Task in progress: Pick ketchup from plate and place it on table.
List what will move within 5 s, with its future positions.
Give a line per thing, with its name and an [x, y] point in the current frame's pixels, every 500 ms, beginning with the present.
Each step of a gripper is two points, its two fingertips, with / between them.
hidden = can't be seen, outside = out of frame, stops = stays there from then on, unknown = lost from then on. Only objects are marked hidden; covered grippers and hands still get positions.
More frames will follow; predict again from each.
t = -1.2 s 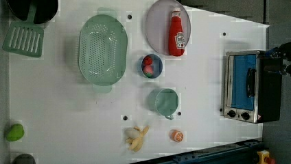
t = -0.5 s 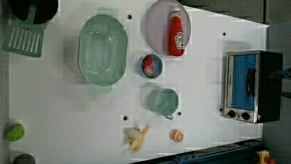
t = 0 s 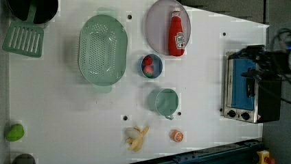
red ketchup bottle: [176, 34] [176, 34] [176, 34] [176, 34] [175, 34] [175, 34] [182, 35] [207, 48] [234, 63] [231, 80] [206, 93]
robot gripper: [229, 57]/[241, 75] [197, 50]/[210, 64] [181, 48]/[195, 56] [172, 43]/[185, 46] [166, 37]/[180, 40] [165, 35]/[178, 38] [172, 37]/[183, 39] [196, 50]/[208, 51] [221, 64]/[234, 65] [220, 81]/[232, 81] [200, 91]/[211, 93]

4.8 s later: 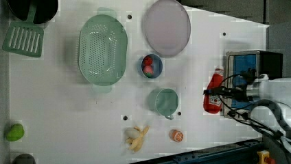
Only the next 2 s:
red ketchup bottle: [214, 92] [194, 94] [185, 95] stops
robot gripper: [204, 92]/[216, 93] [194, 90]/[205, 93] [201, 83]/[214, 91] [241, 77]/[254, 92] [270, 82]/[282, 101]

